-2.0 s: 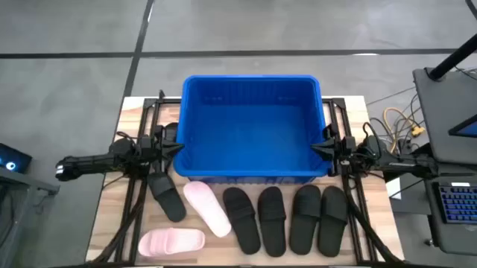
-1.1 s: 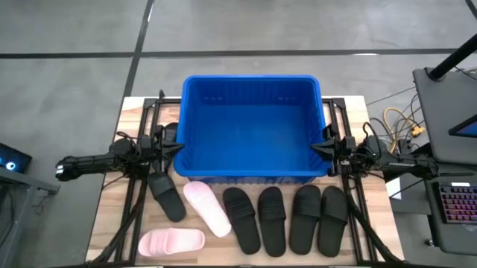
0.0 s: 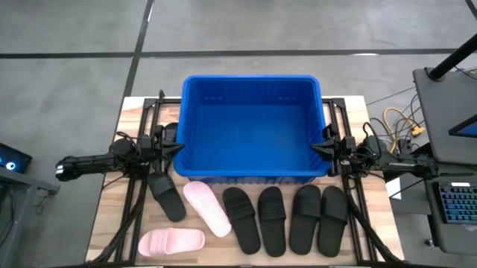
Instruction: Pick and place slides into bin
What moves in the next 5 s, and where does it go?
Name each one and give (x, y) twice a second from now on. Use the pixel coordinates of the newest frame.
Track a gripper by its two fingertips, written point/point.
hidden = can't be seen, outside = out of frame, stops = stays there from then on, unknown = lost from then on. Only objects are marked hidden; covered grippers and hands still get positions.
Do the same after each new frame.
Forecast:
robot's left gripper: (187, 148)/(187, 148) (187, 148)/(187, 148) (187, 148)/(187, 148) (187, 147)/(187, 147) (178, 138)/(178, 138) (138, 122)/(138, 122) (145, 116)/(144, 122) (155, 107)/(152, 122) (156, 102)/(155, 117) (159, 102)/(158, 117) (160, 103)/(159, 117)
robot's right gripper: (310, 146)/(310, 146) (310, 146)/(310, 146) (310, 146)/(310, 146) (310, 146)/(310, 146) (321, 137)/(321, 137) (343, 124)/(343, 124) (330, 115)/(329, 109) (327, 103)/(325, 92) (319, 120)/(313, 109) (310, 136)/(305, 126) (313, 149)/(306, 140)

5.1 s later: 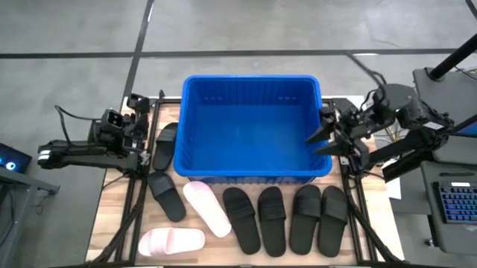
robot's left gripper: (160, 101)/(159, 115) (165, 101)/(165, 115) (168, 102)/(166, 116) (173, 100)/(173, 113) (184, 99)/(184, 109) (190, 102)/(190, 110) (189, 101)/(190, 110) (191, 102)/(191, 111) stops
robot's right gripper: (311, 154)/(304, 144) (293, 162)/(289, 153) (292, 163)/(288, 155) (297, 175)/(294, 167) (312, 194)/(310, 185) (318, 192)/(317, 182) (303, 199)/(303, 188) (309, 213)/(310, 201) (315, 228)/(315, 217) (309, 227)/(311, 217) (304, 227)/(306, 217)

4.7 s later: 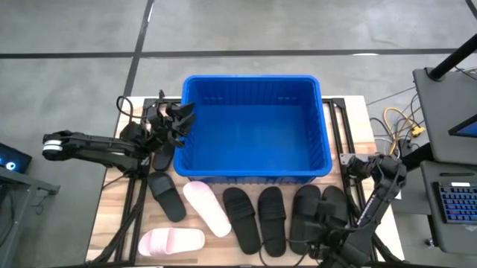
black slide sandal: (304, 219) (304, 219) (304, 219) (304, 219) (304, 220) (305, 224) (304, 235) (306, 215) (308, 195) (309, 174) (298, 156)
robot's right gripper: (306, 227)/(308, 216) (303, 226)/(305, 217) (303, 218)/(305, 211) (306, 208)/(309, 203) (308, 206)/(308, 206) (308, 210)/(308, 209) (305, 218)/(306, 218) (301, 206)/(301, 205) (307, 156)/(307, 155) (309, 149)/(309, 148) (302, 130)/(302, 130)

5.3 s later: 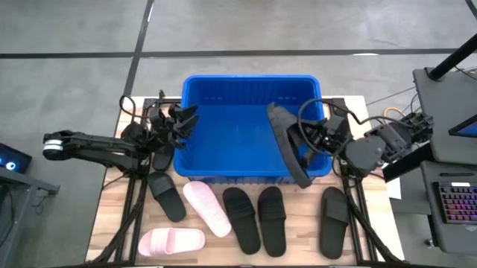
black slide sandal: (289, 144) (285, 121) (283, 114) (284, 112) (288, 116) (291, 119) (293, 121) (294, 124) (295, 125) stops
robot's right gripper: (296, 118)/(296, 118) (294, 99)/(295, 98) (290, 90)/(290, 90) (288, 88)/(288, 88) (290, 93)/(290, 93) (288, 101)/(288, 101) (289, 105)/(289, 105) (289, 108)/(289, 108) stops

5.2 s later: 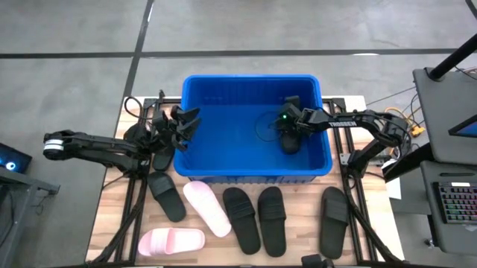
robot's right gripper: (291, 112)/(291, 112) (292, 112)/(292, 111) (294, 115)/(294, 108) (292, 109)/(292, 101) (290, 114)/(291, 107) (296, 120)/(295, 113) (296, 118)/(297, 111) (285, 103)/(287, 97) (310, 125)/(309, 120) (326, 165)/(322, 157) (322, 198)/(322, 189)

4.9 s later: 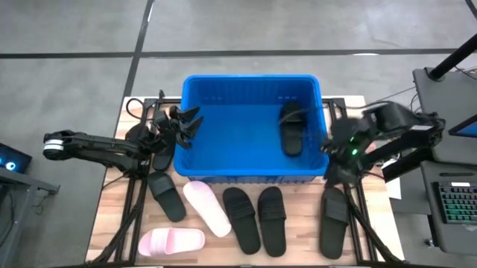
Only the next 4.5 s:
robot's right gripper: (325, 190)/(324, 182) (330, 213)/(331, 203) (322, 209)/(324, 198) (329, 222)/(330, 210) (331, 227)/(334, 216) (330, 225)/(332, 215) (333, 218)/(336, 208) (330, 217)/(334, 208) (337, 212)/(338, 210) (338, 211)/(338, 211)

